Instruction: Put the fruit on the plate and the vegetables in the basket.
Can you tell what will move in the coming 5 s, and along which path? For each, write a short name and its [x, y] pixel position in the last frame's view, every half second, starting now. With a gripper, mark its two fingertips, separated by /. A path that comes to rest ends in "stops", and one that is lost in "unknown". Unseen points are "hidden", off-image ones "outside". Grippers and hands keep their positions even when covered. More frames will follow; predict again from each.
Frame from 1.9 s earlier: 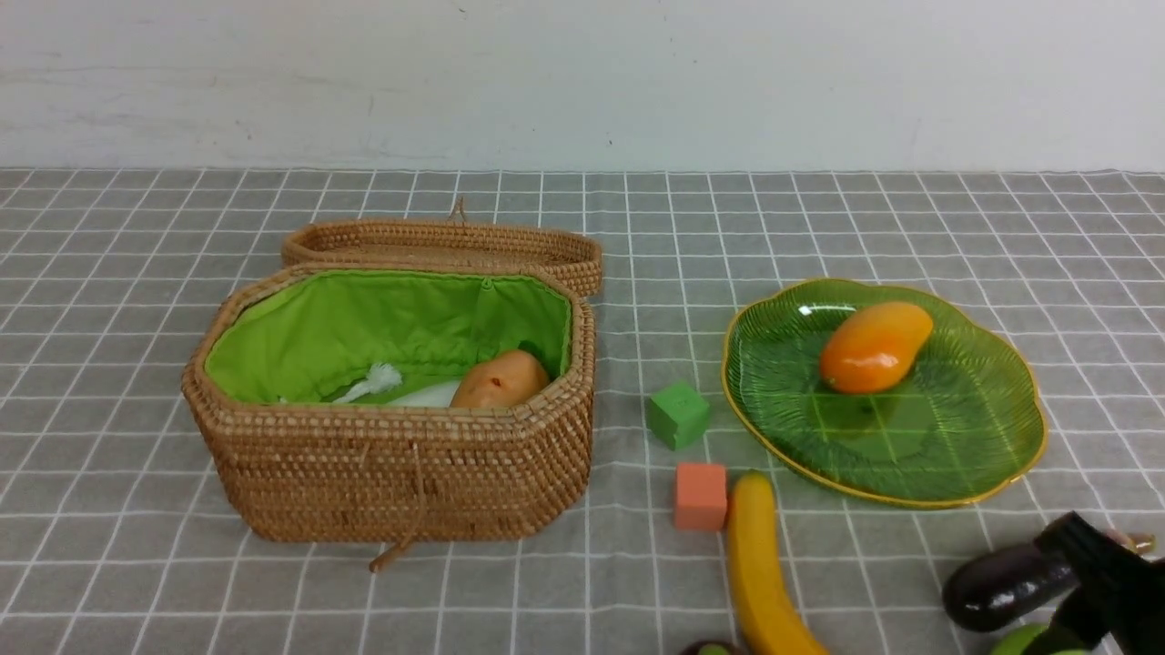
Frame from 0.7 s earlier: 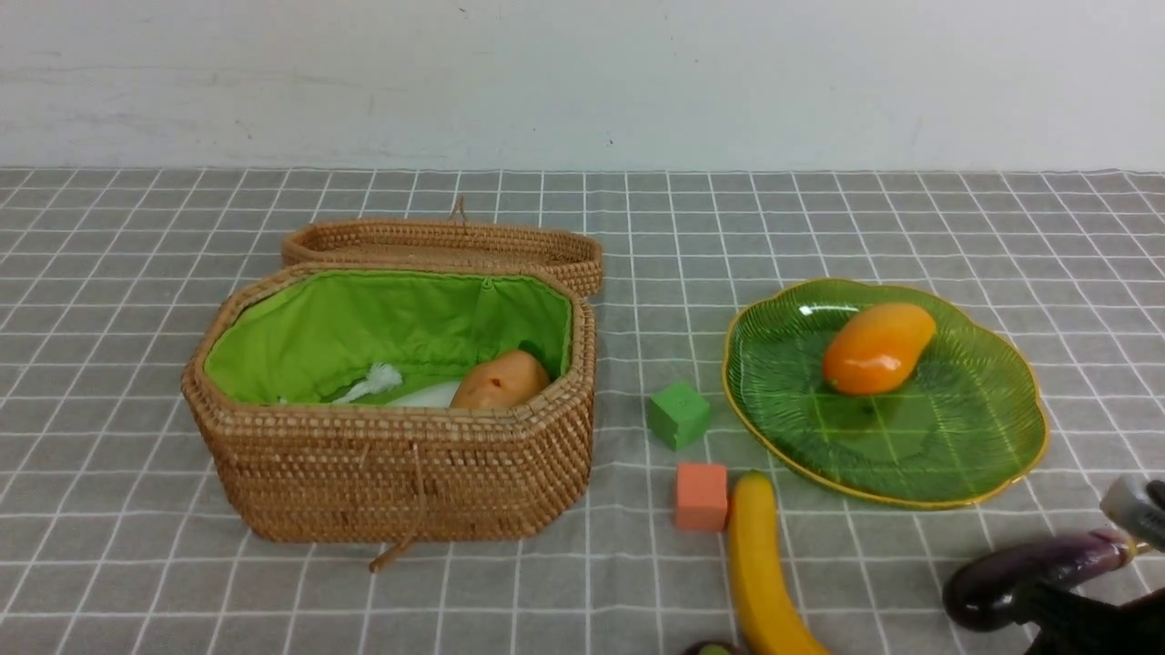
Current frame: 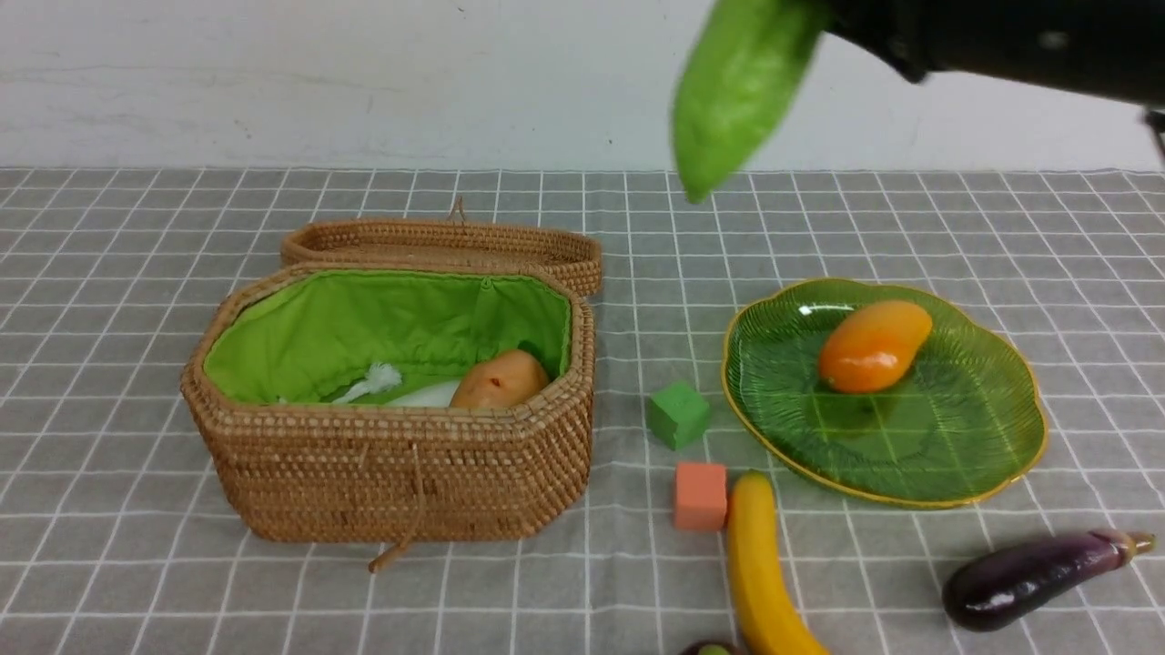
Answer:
green cucumber: [745, 78] [426, 171] [443, 250] [411, 322] [390, 369] stops
purple eggplant: [1036, 577] [1036, 577] [1036, 577] [1036, 577] [1036, 577] [1036, 577] [1034, 550] [1028, 469] [1022, 389] [869, 220] [465, 164]
robot's right gripper: outside [362, 115]/[433, 107] [367, 164]/[459, 144] [435, 88]/[519, 54] [738, 215]/[823, 172] [495, 364]/[546, 291] [989, 458]/[1090, 480] [986, 541]/[1058, 607] [961, 574]/[1026, 612] [835, 234]/[891, 266] [346, 166]/[414, 164]

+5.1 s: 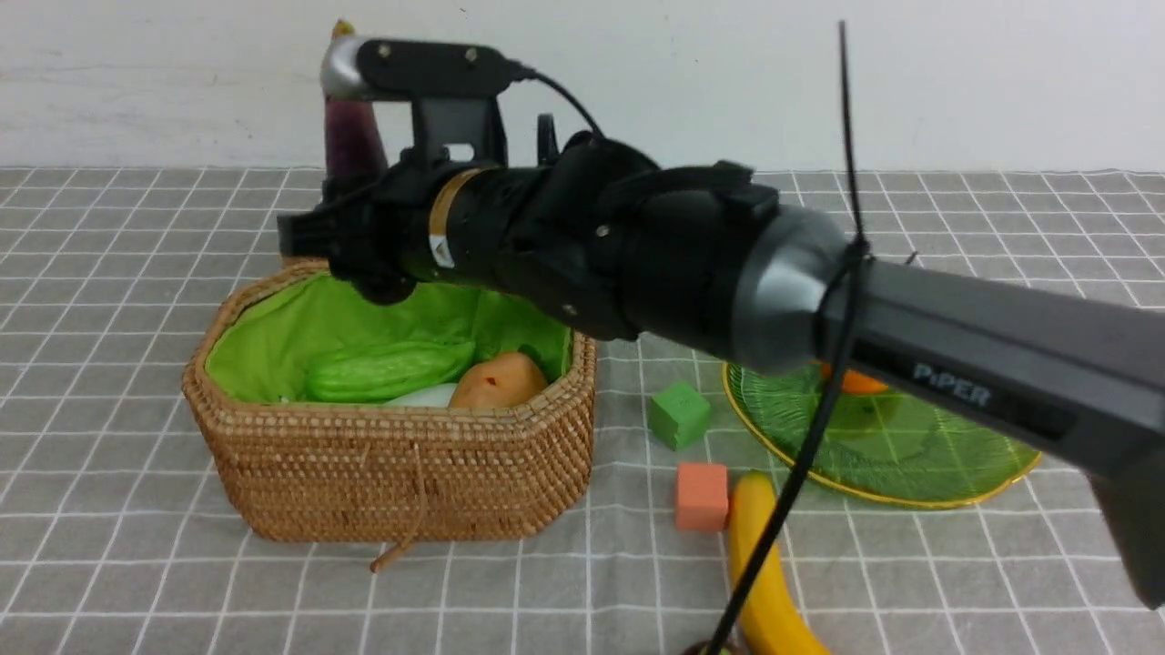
purple eggplant: [362, 176] [393, 357] [363, 359] [331, 369] stops
dark purple mangosteen: [710, 651] [710, 651] [710, 651] hidden hidden hidden hidden hidden hidden hidden [899, 413]
robot's right gripper: [329, 218]/[396, 212] [445, 221]/[548, 187] [670, 605]/[741, 566] outside outside outside/[787, 633] outside outside [833, 332]/[905, 342] [907, 376]/[973, 407] [872, 386]/[960, 418]

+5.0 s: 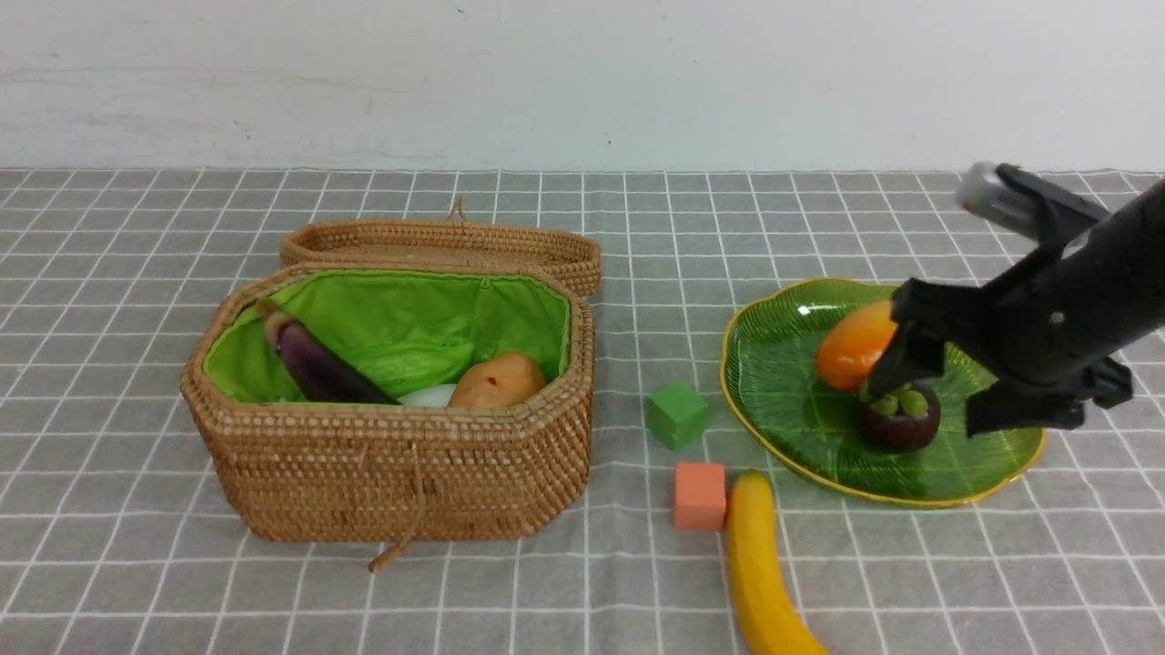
dark purple mangosteen: [899, 413] [901, 408] [923, 395] [930, 411] [937, 427] stops
yellow banana: [764, 579] [764, 579] [821, 373] [822, 386] [824, 399] stops
robot's right gripper: [872, 386]/[960, 418] outside/[805, 649] [768, 382]/[815, 380] [771, 359]/[811, 372] [755, 364]/[832, 387] [1005, 351]/[1060, 349] outside outside outside outside outside

